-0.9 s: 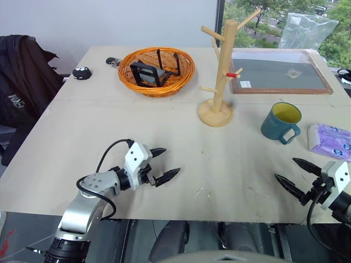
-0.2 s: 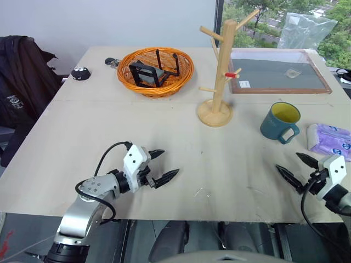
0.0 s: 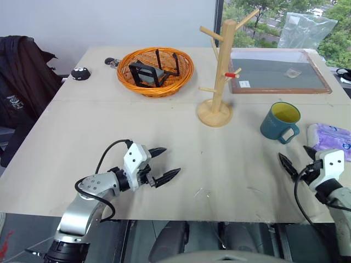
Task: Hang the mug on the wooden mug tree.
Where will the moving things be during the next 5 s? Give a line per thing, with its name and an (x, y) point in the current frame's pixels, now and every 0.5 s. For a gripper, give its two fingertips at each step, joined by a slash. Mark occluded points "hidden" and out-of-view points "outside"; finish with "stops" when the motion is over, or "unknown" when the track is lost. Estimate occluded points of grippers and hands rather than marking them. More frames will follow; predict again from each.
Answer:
teal mug with yellow interior: (280, 122) (279, 121) (276, 118) (274, 116) (273, 114) (274, 115) (265, 110) (248, 102) (233, 96) (229, 94) (231, 92)
left gripper: (167, 148)/(181, 168) (191, 135)/(198, 163) (193, 127)/(203, 154) (192, 127)/(203, 153) (191, 127)/(203, 153) (189, 127)/(202, 153) (185, 123)/(200, 148) (170, 110)/(188, 133) (158, 101)/(180, 123) stops
right gripper: (279, 153)/(303, 146) (283, 135)/(309, 137) (275, 133)/(298, 134) (277, 128)/(298, 129) (279, 124)/(299, 125) (290, 118)/(297, 116) (281, 110)/(284, 108) (263, 95)/(265, 90) (248, 83)/(250, 77) (242, 83)/(246, 77) (238, 84)/(248, 70)

